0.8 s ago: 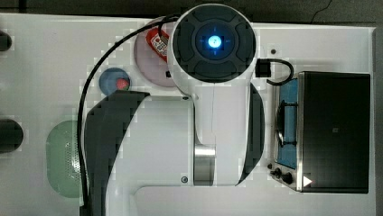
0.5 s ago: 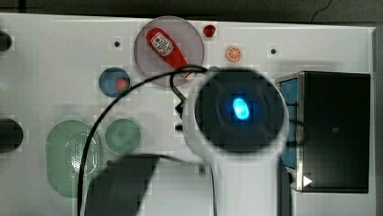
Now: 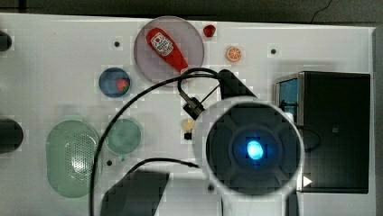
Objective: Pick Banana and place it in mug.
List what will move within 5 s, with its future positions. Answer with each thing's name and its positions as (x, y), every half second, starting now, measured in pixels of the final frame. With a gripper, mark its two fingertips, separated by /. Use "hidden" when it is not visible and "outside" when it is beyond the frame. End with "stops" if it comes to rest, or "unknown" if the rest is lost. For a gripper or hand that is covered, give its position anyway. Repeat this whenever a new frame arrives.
yellow peeled toy banana: (193, 128) hidden hidden hidden (193, 128) (196, 127) (202, 127) hidden hidden (135, 141) (122, 137)
gripper: (229, 145)/(199, 115) (218, 138)/(190, 125) (215, 129)/(188, 127) (216, 126)/(191, 131) (213, 131)/(191, 136) (208, 127)/(197, 130) (216, 135)/(204, 137) (218, 126)/(202, 129) (171, 135)/(155, 137) (131, 147)/(116, 148) (119, 129)/(105, 130)

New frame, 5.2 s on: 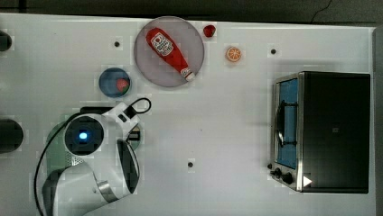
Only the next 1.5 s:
gripper: (126, 136)/(113, 135) (138, 148)/(115, 147) (137, 136)/(108, 135) (176, 121)/(139, 108)

